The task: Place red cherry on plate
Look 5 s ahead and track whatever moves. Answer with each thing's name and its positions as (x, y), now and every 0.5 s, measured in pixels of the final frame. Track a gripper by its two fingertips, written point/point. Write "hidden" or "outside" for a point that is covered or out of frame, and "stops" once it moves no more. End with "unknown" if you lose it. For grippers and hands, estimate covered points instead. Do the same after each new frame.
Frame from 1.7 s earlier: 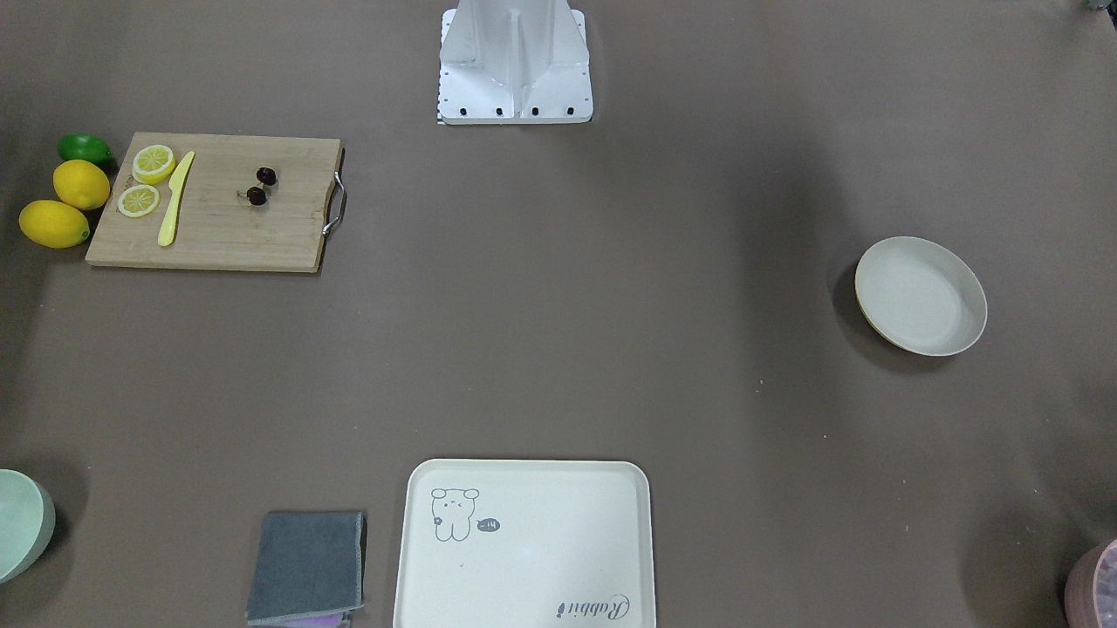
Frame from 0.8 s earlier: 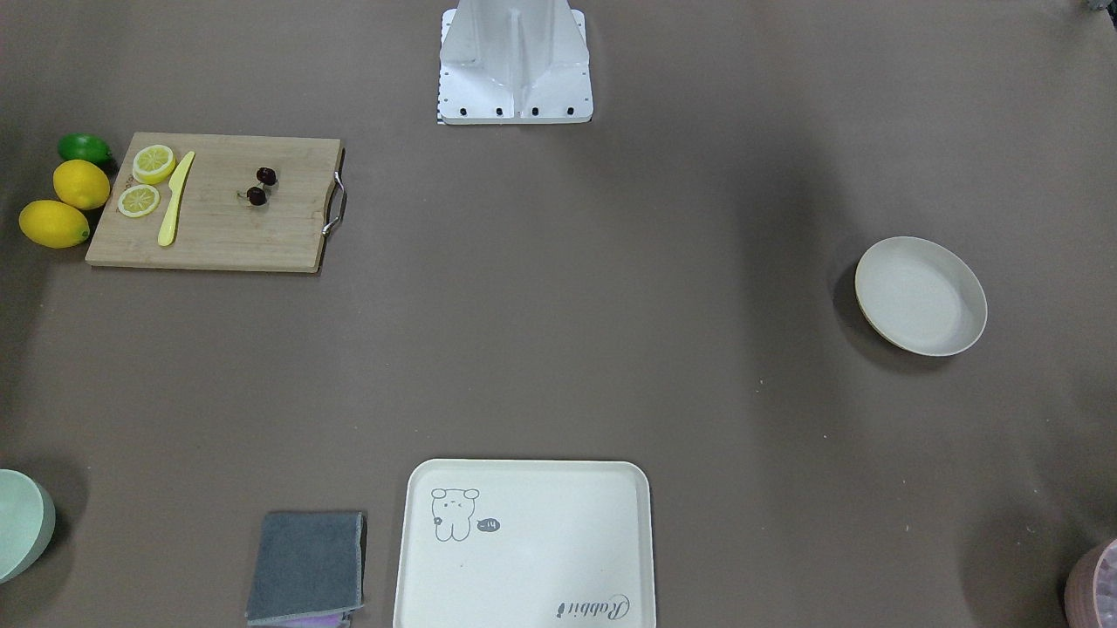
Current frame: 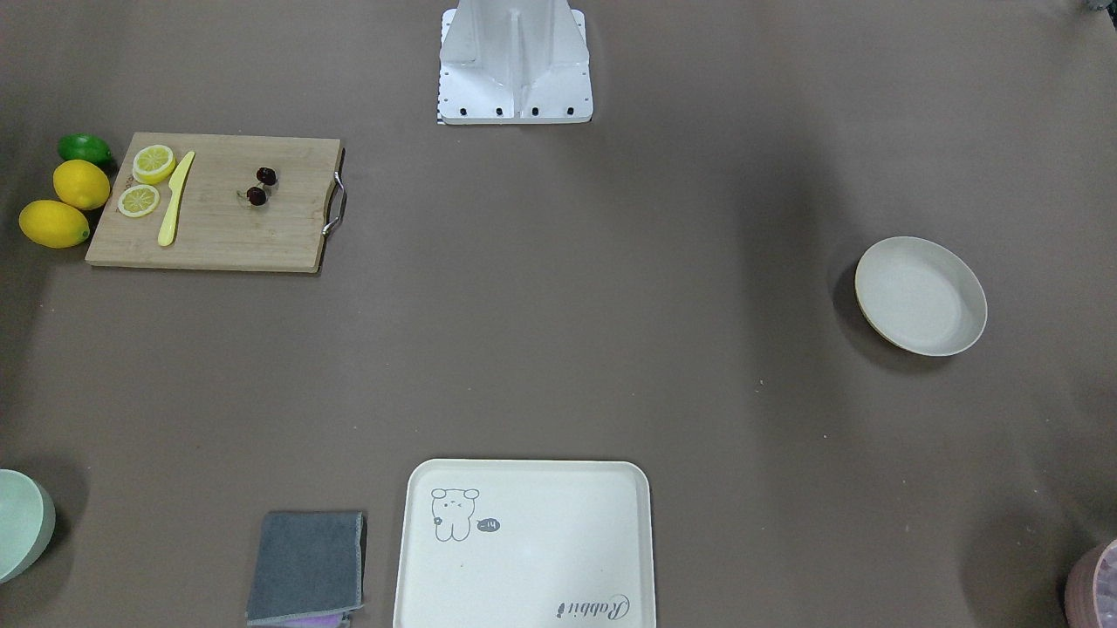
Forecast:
robot's left gripper: outside outside outside outside (1115, 312)/(1042, 297) (1035, 343)/(973, 327) (1017, 339)/(963, 324) (1008, 332)/(968, 320) (991, 321)/(962, 312) (974, 307)/(972, 306) (994, 309)/(991, 308)

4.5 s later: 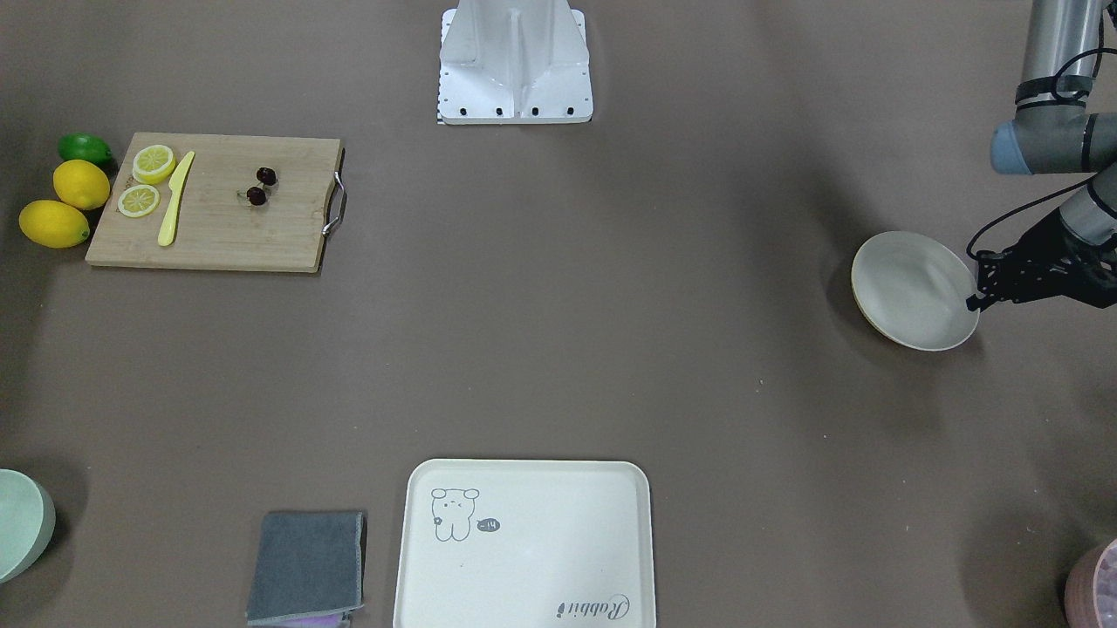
cream round plate: (916, 291) (920, 303) (837, 301) (696, 291) (555, 281) (523, 278) stops
robot's left gripper: (973, 308)/(971, 307) (994, 308)/(991, 307) (928, 348)/(926, 348) (731, 334)/(729, 334) (608, 286)/(606, 286) (589, 278)/(586, 278) (581, 274)/(579, 273) (585, 275)/(582, 275) (589, 276)/(586, 276) (612, 286)/(573, 281) (649, 308)/(592, 299)
robot's right gripper: outside outside outside outside outside outside (84, 226)/(12, 230) (181, 233)/(116, 230) (225, 229)/(162, 223) (242, 220)/(182, 214) (266, 208)/(209, 201)

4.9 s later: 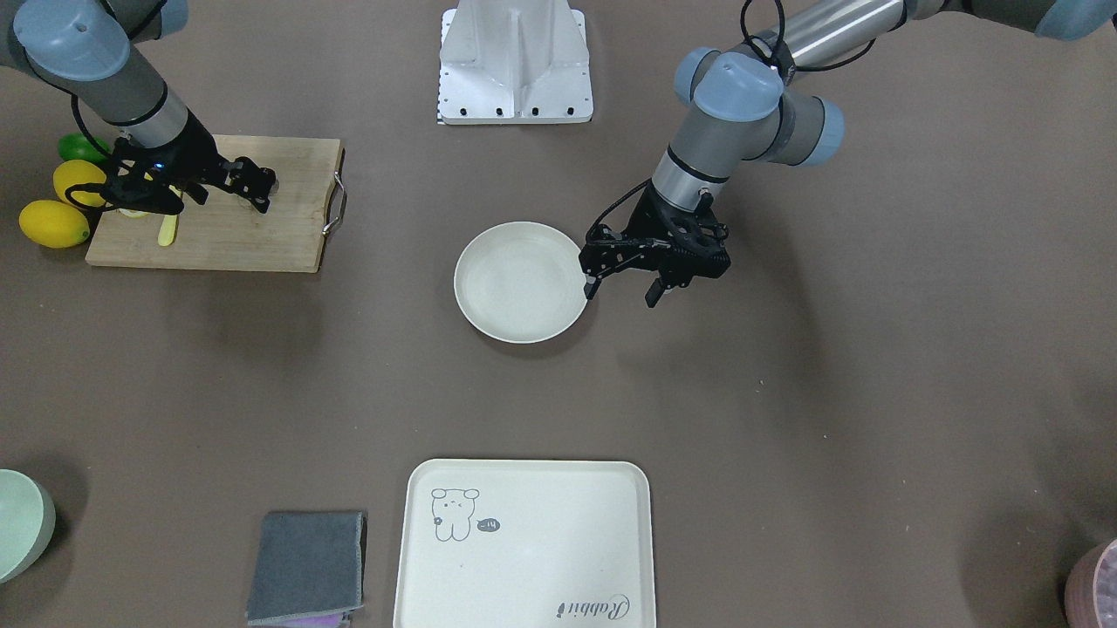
pair of dark red cherries: (260, 187) (260, 187) (266, 189) (272, 193) (285, 197) (367, 212) (429, 240) (482, 274) (525, 302) stops
robot's left gripper: (644, 304)/(587, 295) (664, 321)/(605, 306) (673, 327)/(613, 312) (682, 329)/(622, 314) (770, 349)/(709, 333) (932, 358)/(864, 341) (1109, 343)/(1031, 332) outside/(1107, 319) outside outside outside
robot's right gripper: (261, 211)/(204, 203) (274, 201)/(218, 193) (274, 199)/(230, 193) (257, 201)/(244, 200) (278, 210)/(266, 209) (361, 223)/(348, 222) (457, 254)/(444, 254) (508, 280)/(495, 279) (540, 288)/(498, 286) (420, 336)/(351, 328) (161, 296)/(81, 296)

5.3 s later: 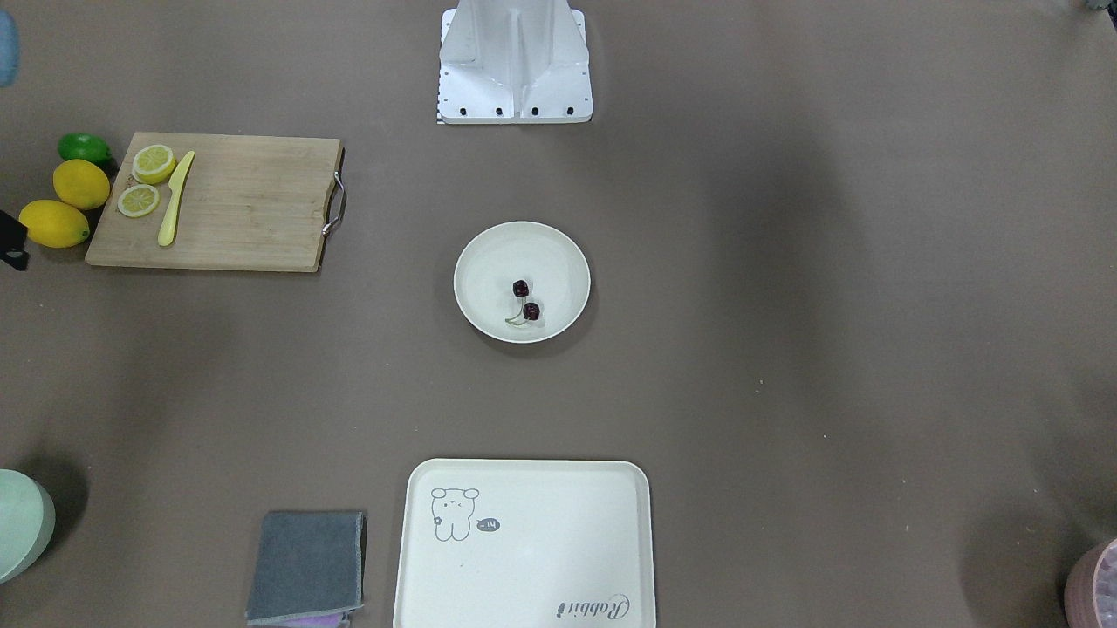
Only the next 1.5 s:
robot's right gripper: (14, 264)/outside outside outside outside

